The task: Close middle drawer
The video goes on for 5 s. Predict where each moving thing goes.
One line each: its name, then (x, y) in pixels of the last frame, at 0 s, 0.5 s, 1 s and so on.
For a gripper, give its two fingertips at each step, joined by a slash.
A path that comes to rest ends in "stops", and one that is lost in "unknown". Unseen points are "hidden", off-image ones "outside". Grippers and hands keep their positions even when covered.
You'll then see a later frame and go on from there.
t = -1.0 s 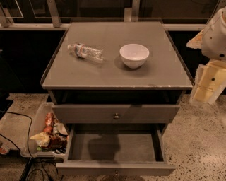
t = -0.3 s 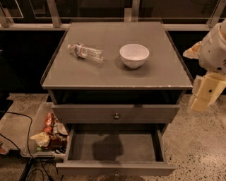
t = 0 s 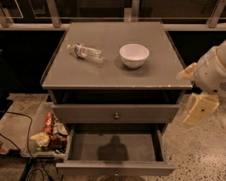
robot gripper: (176, 77)/(185, 125) (171, 110)/(177, 129) (169, 122)/(173, 129) (167, 127)/(170, 133) (162, 141)/(164, 146) (160, 145)/(161, 150) (157, 149)/(158, 154) (150, 159)/(151, 164) (143, 171)/(143, 176) (138, 176)/(139, 180) (136, 177)/(137, 180)

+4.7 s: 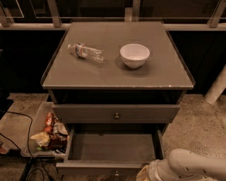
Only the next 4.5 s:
gray drawer with metal knob: (116, 149) (116, 149) (116, 149) (116, 149) (116, 143) (116, 135) (116, 132) (116, 130) (116, 127) (116, 126)
robot gripper: (137, 177)/(138, 180) (136, 177)/(137, 180) (135, 175)/(137, 180) (135, 172)/(137, 180) (135, 165)/(137, 180) (135, 158)/(136, 178) (139, 153)/(139, 163) (143, 146)/(144, 149) (143, 144)/(145, 147) (144, 142)/(143, 150)

